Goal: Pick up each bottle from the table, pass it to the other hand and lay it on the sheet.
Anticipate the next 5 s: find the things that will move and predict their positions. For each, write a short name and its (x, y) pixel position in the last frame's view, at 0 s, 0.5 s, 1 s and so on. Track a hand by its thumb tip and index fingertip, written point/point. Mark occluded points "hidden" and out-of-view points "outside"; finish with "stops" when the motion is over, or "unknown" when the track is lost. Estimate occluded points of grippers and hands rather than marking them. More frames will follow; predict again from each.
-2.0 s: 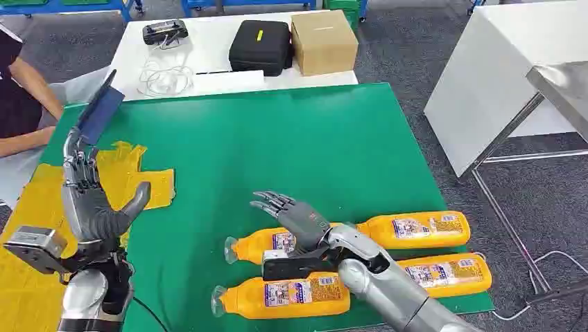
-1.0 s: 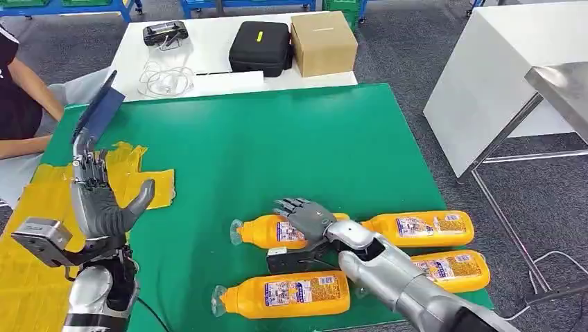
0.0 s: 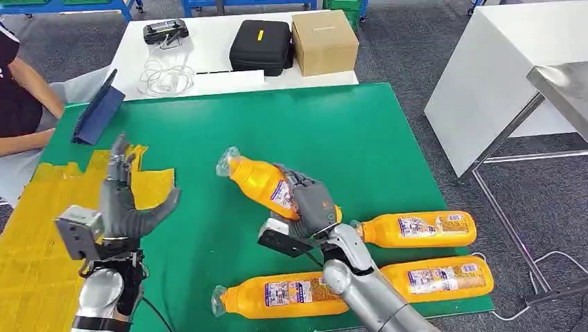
orange juice bottle: (278, 191) (263, 187) (248, 184) (233, 181) (229, 183) (224, 184) (221, 186) (220, 188) (213, 195) stops
left robot hand: (177, 190)/(123, 135) (194, 194)/(153, 132) (210, 198)/(183, 129) (227, 202)/(213, 126) (222, 204)/(208, 137) (218, 206)/(202, 148) (216, 208)/(204, 146) (216, 210)/(210, 136) (222, 213)/(218, 140) (223, 213)/(220, 140) (224, 208)/(222, 161)
right robot hand: (278, 218)/(275, 167) (262, 216)/(265, 162) (247, 213)/(254, 158) (231, 210)/(244, 153) (226, 211)/(239, 155) (221, 212)/(233, 156) (219, 214)/(229, 158) (217, 216)/(226, 160) (213, 226)/(218, 168) stops
human hand on the left: (57, 127)/(66, 134) (56, 120)/(65, 126) (56, 113)/(64, 119) (55, 106)/(62, 111) (51, 100)/(63, 105) (46, 93)/(63, 100) (42, 89)/(61, 95) (39, 87)/(57, 91) (37, 86)/(58, 92) (32, 84)/(51, 90) (38, 92)/(50, 106)
human hand on the right: (62, 117)/(70, 125) (59, 113)/(67, 119) (55, 109)/(64, 113) (51, 105)/(62, 107) (46, 104)/(57, 114) (41, 103)/(53, 120) (39, 103)/(50, 123) (39, 103)/(48, 123) (34, 103)/(42, 123) (37, 99)/(46, 117) (38, 97)/(51, 115)

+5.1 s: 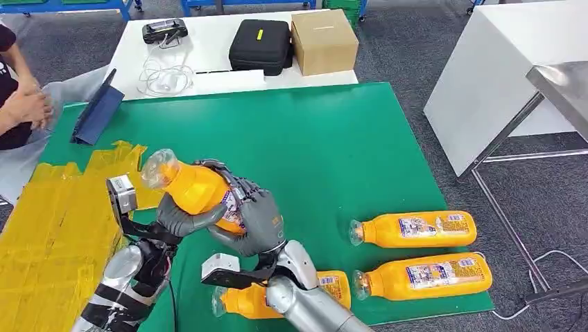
orange juice bottle: (210, 194) (184, 176) (136, 159) (110, 178) (99, 212) (104, 209) (109, 206) (107, 174) (96, 98) (159, 79) (159, 79)
left robot hand: (224, 207)/(222, 165) (197, 178)/(183, 147) (155, 158)/(119, 135) (136, 189)/(133, 147) (129, 225)/(130, 180) (128, 213)/(110, 165) (128, 201)/(91, 149) (133, 192)/(85, 139) (145, 190)/(100, 134) (155, 187)/(112, 129) (159, 186)/(117, 129)
right robot hand: (209, 227)/(214, 169) (209, 234)/(231, 156) (241, 231)/(266, 142) (273, 215)/(307, 129) (270, 211)/(311, 129) (275, 242)/(290, 168) (280, 273)/(268, 207) (289, 293)/(260, 233) (303, 295)/(271, 239) (302, 298)/(269, 248) (304, 297)/(272, 249)
human hand on the left: (40, 94)/(50, 109) (26, 79)/(43, 90) (17, 73)/(44, 80) (25, 82)/(41, 92) (22, 86)/(36, 95) (21, 84)/(34, 92) (19, 81)/(33, 89) (39, 85)/(57, 91) (92, 97)/(119, 102) (165, 88)/(180, 104) (104, 87)/(106, 94)
human hand on the right: (39, 96)/(51, 115) (34, 102)/(42, 126) (36, 100)/(46, 122) (31, 101)/(39, 122) (24, 94)/(29, 114) (24, 90)/(29, 108) (23, 86)/(29, 102) (29, 90)/(35, 105) (42, 105)/(50, 120) (44, 121)/(43, 138) (42, 103)/(45, 119)

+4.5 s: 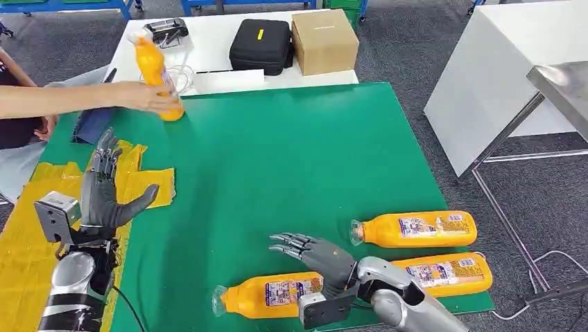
orange juice bottle: (284, 294) (287, 289) (290, 284) (298, 255) (295, 247) (294, 236) (288, 225) (263, 193) (247, 183) (231, 172) (220, 174)
left robot hand: (155, 187)/(112, 129) (159, 186)/(117, 129) (163, 185)/(121, 128) (164, 192)/(124, 137) (164, 196)/(123, 142) (166, 196)/(124, 142) (167, 198)/(126, 143) (173, 202)/(136, 145) (193, 200)/(161, 144) (213, 198)/(186, 143) (214, 203)/(200, 136)
right robot hand: (302, 298)/(269, 248) (304, 297)/(272, 249) (306, 296)/(275, 251) (321, 278)/(289, 233) (317, 271)/(287, 226) (310, 259)/(286, 216) (304, 251)/(284, 205) (282, 232)/(277, 175) (258, 228)/(266, 167) (234, 224)/(254, 160) (224, 225)/(243, 161)
human hand on the left: (165, 88)/(180, 104) (104, 87)/(106, 94) (43, 86)/(31, 84) (43, 92)/(57, 92) (33, 80)/(34, 70) (44, 91)/(51, 96) (37, 94)/(31, 88) (55, 114)/(67, 115) (55, 119)/(66, 122) (55, 124)/(65, 129) (55, 125)/(64, 131)
human hand on the right: (44, 121)/(43, 138) (42, 103)/(45, 119) (39, 84)/(47, 100) (35, 87)/(43, 71) (23, 82)/(19, 95) (56, 81)/(67, 91) (58, 63)/(65, 76) (54, 96)/(70, 99) (55, 97)/(72, 97) (57, 99)/(74, 96) (58, 103)/(76, 98)

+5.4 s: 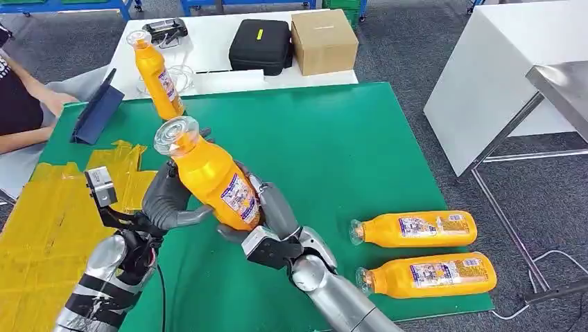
orange juice bottle: (213, 179) (209, 183) (206, 186) (199, 186) (199, 185) (199, 185) (198, 184) (157, 159) (128, 156) (120, 186) (112, 216)
left robot hand: (211, 209)/(209, 129) (211, 208)/(209, 128) (210, 206)/(209, 127) (210, 214)/(216, 131) (214, 210)/(227, 153) (215, 207)/(222, 154) (216, 205)/(217, 154) (176, 178)/(154, 132) (149, 173)/(119, 129) (141, 201)/(127, 153) (132, 229)/(135, 177)
right robot hand: (219, 227)/(235, 162) (217, 231)/(232, 167) (216, 235)/(228, 172) (209, 238)/(221, 172) (210, 236)/(221, 169) (210, 236)/(221, 169) (210, 237)/(221, 169) (240, 234)/(259, 157) (264, 229)/(289, 149) (279, 222)/(305, 145) (295, 216)/(321, 141)
human hand on the left: (55, 126)/(64, 131) (55, 125)/(64, 131) (55, 125)/(64, 131) (52, 129)/(62, 135) (55, 125)/(64, 131) (56, 122)/(65, 128) (56, 118)/(65, 126) (55, 120)/(65, 127) (53, 120)/(63, 125) (49, 117)/(59, 118) (44, 114)/(55, 112)
human hand on the right: (59, 107)/(77, 101) (43, 77)/(61, 77) (28, 46)/(44, 53) (50, 119)/(57, 127) (11, 15)/(2, 22) (14, 36)/(18, 46) (17, 57)/(35, 70) (17, 51)/(34, 58) (19, 56)/(35, 59) (26, 76)/(40, 80) (32, 96)/(46, 100)

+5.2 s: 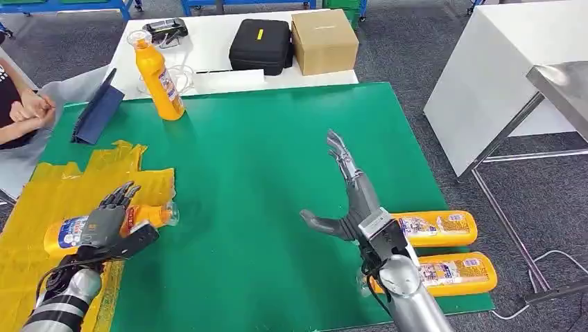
orange juice bottle: (108, 227) (118, 213) (150, 186) (152, 193) (148, 152) (144, 112) stops
left robot hand: (129, 240)/(139, 186) (147, 223)/(130, 170) (144, 206)/(104, 145) (152, 220)/(115, 152) (155, 219)/(118, 149) (159, 218)/(121, 145) (162, 218)/(125, 144) (164, 217)/(128, 144) stops
right robot hand: (301, 213)/(328, 139) (303, 212)/(329, 140) (309, 216)/(336, 147) (307, 217)/(331, 150) (364, 219)/(370, 155) (421, 220)/(410, 159) (422, 228)/(411, 172) (423, 236)/(413, 186) (426, 242)/(416, 196) (432, 241)/(424, 197) (436, 238)/(427, 198)
human hand on the left: (42, 113)/(53, 109) (7, 90)/(18, 104) (31, 111)/(44, 116) (124, 172)/(131, 203) (71, 135)/(79, 159) (18, 99)/(28, 116) outside outside outside outside (58, 117)/(67, 123)
human hand on the right: (35, 104)/(48, 108) (6, 99)/(15, 117) (22, 121)/(39, 137) outside outside (29, 107)/(39, 122) (44, 104)/(56, 112) (60, 101)/(74, 103) (71, 99)/(88, 95) (70, 99)/(89, 96) (66, 106)/(82, 107)

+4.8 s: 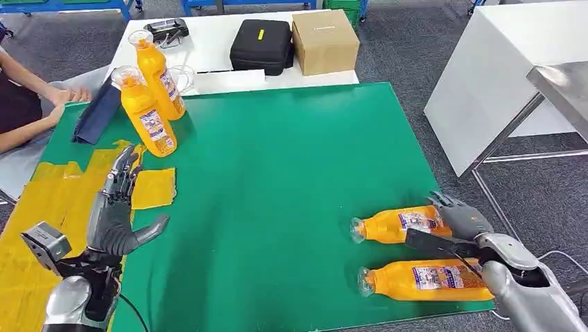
orange juice bottle: (413, 224) (411, 216) (399, 207) (367, 157) (320, 138) (274, 148) (235, 164) (202, 176) (195, 172) (143, 154) (89, 162)
left robot hand: (167, 217)/(131, 146) (167, 216)/(130, 146) (167, 217)/(131, 146) (193, 212)/(168, 139) (215, 204)/(198, 129) (225, 200)/(212, 123) (228, 201)/(217, 123) (229, 200)/(219, 126) (218, 189)/(212, 146) (173, 167)/(124, 140) (110, 184)/(93, 138)
right robot hand: (436, 240)/(428, 198) (435, 234)/(426, 198) (423, 227)/(413, 191) (371, 189)/(387, 153) (317, 174)/(342, 137) (274, 184)/(296, 145) (240, 201)/(258, 160) (213, 214)/(227, 171) (217, 215)/(224, 167) (250, 217)/(267, 148) (293, 205)/(325, 132)
human hand on the left: (62, 105)/(71, 110) (52, 137)/(62, 142) (52, 138)/(62, 143) (52, 137)/(62, 142) (52, 137)/(62, 143) (52, 138)/(62, 143) (52, 138)/(62, 143) (52, 137)/(62, 143) (52, 136)/(62, 141) (52, 136)/(62, 141) (50, 121)/(59, 127)
human hand on the right: (70, 99)/(90, 96) (61, 116)/(69, 124) stops

